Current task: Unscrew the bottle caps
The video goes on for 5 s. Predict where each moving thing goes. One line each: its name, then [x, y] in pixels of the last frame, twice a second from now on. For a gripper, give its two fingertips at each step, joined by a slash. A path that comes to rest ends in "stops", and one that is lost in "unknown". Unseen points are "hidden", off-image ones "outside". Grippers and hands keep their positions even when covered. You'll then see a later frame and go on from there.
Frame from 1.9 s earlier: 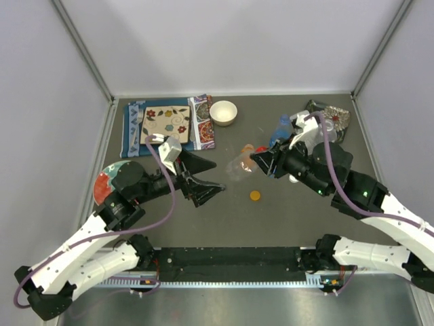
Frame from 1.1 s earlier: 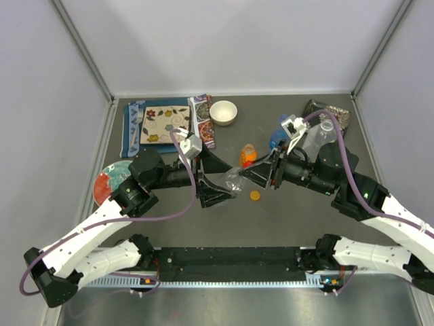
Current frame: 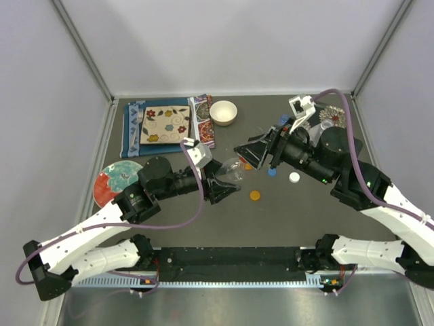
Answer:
small clear plastic bottle: [231, 170] [225, 165] [221, 160] [220, 161] [221, 170] [226, 196] [227, 199] [226, 195] [228, 172] [223, 159] [218, 155]
red bottle cap: [244, 161] [238, 150] [233, 143] [233, 144] [235, 152] [245, 180] [247, 185] [245, 181] [243, 158] [235, 144] [228, 140]
robot's left gripper: [233, 171]/[240, 186] [220, 160]/[234, 174] [219, 159]/[233, 172] [218, 160]/[232, 173] [223, 169]/[233, 186] [237, 197]/[234, 216] [238, 214]/[228, 231] [237, 193]/[233, 213] [231, 168]/[238, 186] [217, 155]/[232, 169] [212, 153]/[228, 165]
robot's right gripper: [235, 146]/[249, 139] [230, 142]/[245, 139] [227, 144]/[241, 140] [230, 140]/[236, 139] [232, 152]/[236, 148] [240, 183]/[239, 174] [246, 205]/[242, 195] [247, 194]/[246, 167] [238, 144]/[255, 122] [227, 126]/[247, 121] [219, 135]/[236, 131]

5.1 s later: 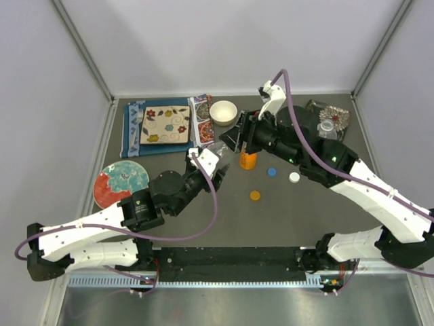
small clear plastic bottle: [217, 155] [217, 158] [226, 176] [227, 196] [231, 202] [232, 185] [234, 170] [228, 160] [224, 156] [220, 158] [219, 169]
red bottle cap: [227, 140] [227, 143] [240, 159] [246, 182] [252, 189] [251, 173] [250, 157] [241, 146] [235, 140] [232, 142] [233, 152]
robot's left gripper: [212, 152]/[228, 164] [213, 155]/[228, 169] [230, 173]/[238, 192] [238, 196]/[233, 215] [242, 206]/[234, 222] [239, 186]/[238, 204] [235, 169]/[242, 186] [220, 154]/[235, 168] [215, 150]/[231, 163] [214, 152]/[230, 164] [222, 165]/[233, 183]
robot's right gripper: [221, 136]/[234, 132] [224, 139]/[230, 137] [229, 160]/[232, 153] [235, 189]/[234, 178] [243, 199]/[240, 188] [246, 186]/[246, 160] [244, 132]/[260, 119] [230, 132]/[248, 128] [229, 133]/[242, 130] [231, 134]/[234, 133] [230, 150]/[233, 146]

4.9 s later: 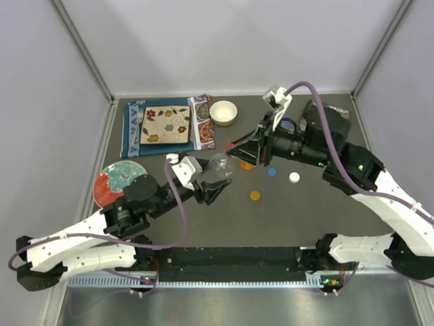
small clear plastic bottle: [218, 166] [225, 187] [228, 200] [230, 199] [231, 188] [232, 174] [231, 159] [228, 150] [224, 149] stops
red bottle cap: [231, 149] [242, 171] [248, 187] [250, 187] [249, 175] [248, 159] [245, 144] [239, 135] [235, 134] stops
robot's left gripper: [219, 163]/[231, 179] [235, 187]/[232, 206] [239, 204]/[230, 220] [239, 205]/[230, 220] [240, 191]/[235, 208] [238, 175]/[239, 192] [232, 156]/[243, 173] [221, 147]/[237, 160] [217, 147]/[233, 159] stops
robot's right gripper: [228, 147]/[231, 144] [238, 171]/[238, 164] [247, 192]/[245, 184] [248, 193]/[246, 185] [250, 186]/[248, 172] [241, 165]/[250, 136] [235, 129]/[256, 122] [231, 127]/[252, 123] [231, 126]/[246, 124] [232, 128]/[239, 127] [229, 132]/[238, 130]

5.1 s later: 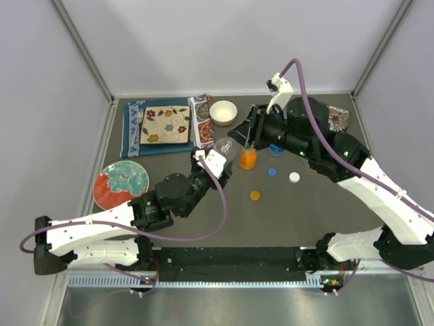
small clear plastic bottle: [223, 151] [223, 158] [227, 178] [231, 193] [230, 193] [230, 187] [233, 176] [230, 160] [221, 151] [217, 149] [214, 149]
red bottle cap: [234, 135] [236, 141] [244, 163] [250, 180] [249, 181] [249, 175] [251, 162] [243, 144] [233, 134] [228, 133] [224, 131]
robot's left gripper: [216, 148]/[232, 160] [219, 151]/[233, 166] [240, 181]/[238, 200] [244, 196]/[235, 214] [242, 194]/[232, 211] [241, 189]/[234, 206] [242, 179]/[239, 195] [231, 157]/[237, 173] [220, 149]/[234, 162] [214, 147]/[229, 160] [212, 147]/[227, 159]
robot's right gripper: [229, 132]/[237, 131] [228, 137]/[232, 134] [242, 171]/[241, 162] [248, 189]/[245, 180] [246, 188]/[243, 179] [243, 185]/[241, 171] [240, 178]/[242, 148] [242, 120]/[262, 111] [223, 124]/[244, 120] [223, 125]/[238, 123] [219, 128]/[232, 126]

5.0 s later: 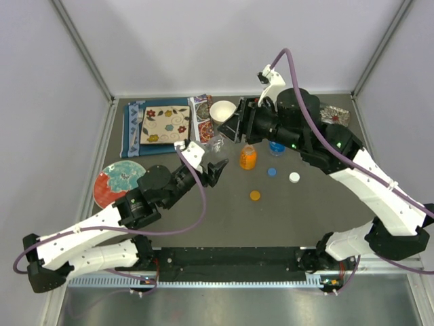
small clear plastic bottle: [214, 149] [214, 149] [218, 165] [226, 192] [228, 198] [226, 194] [228, 185] [231, 176] [222, 153] [218, 147] [215, 146]
red bottle cap: [224, 131] [224, 132] [231, 148] [245, 179] [248, 188] [247, 184] [248, 173] [248, 163] [234, 135] [228, 129] [225, 127]
robot's left gripper: [212, 147]/[227, 159] [211, 148]/[226, 160] [225, 161]/[232, 179] [239, 193]/[232, 212] [240, 198]/[229, 216] [238, 195]/[229, 213] [239, 187]/[233, 204] [240, 178]/[237, 195] [226, 153]/[234, 169] [217, 146]/[231, 159] [213, 144]/[228, 156]
robot's right gripper: [219, 128]/[232, 126] [221, 128]/[227, 127] [227, 147]/[230, 141] [244, 186]/[242, 176] [248, 194]/[245, 183] [245, 188]/[242, 179] [245, 191]/[241, 166] [237, 160]/[246, 131] [235, 127]/[255, 117] [221, 122]/[243, 117] [220, 123]/[235, 120]

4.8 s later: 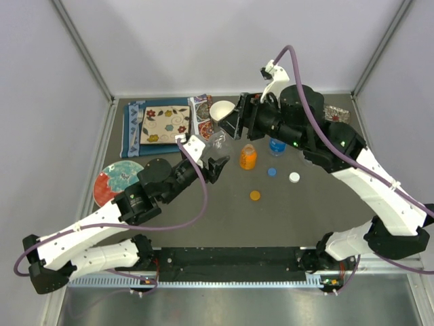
small clear plastic bottle: [216, 145] [215, 146] [214, 150] [222, 166] [226, 172] [229, 165] [227, 155] [209, 159] [194, 162] [191, 162] [189, 163]
red bottle cap: [225, 127] [224, 127] [224, 131] [235, 149] [254, 152] [276, 138] [283, 127] hidden hidden hidden [235, 196]
robot's left gripper: [214, 144]/[229, 156] [213, 145]/[228, 157] [212, 147]/[226, 159] [233, 164]/[232, 181] [237, 188]/[224, 203] [237, 184]/[226, 199] [232, 161]/[234, 174] [204, 160]/[212, 174] [198, 165]/[207, 178] [194, 165]/[204, 178] [192, 164]/[202, 177]
robot's right gripper: [219, 123]/[236, 119] [219, 124]/[231, 121] [220, 125]/[224, 124] [225, 144]/[227, 138] [237, 175]/[236, 168] [240, 170]/[239, 162] [276, 123]/[281, 120] [260, 181]/[264, 180] [243, 190]/[247, 189] [229, 193]/[237, 191] [223, 187]/[236, 183]

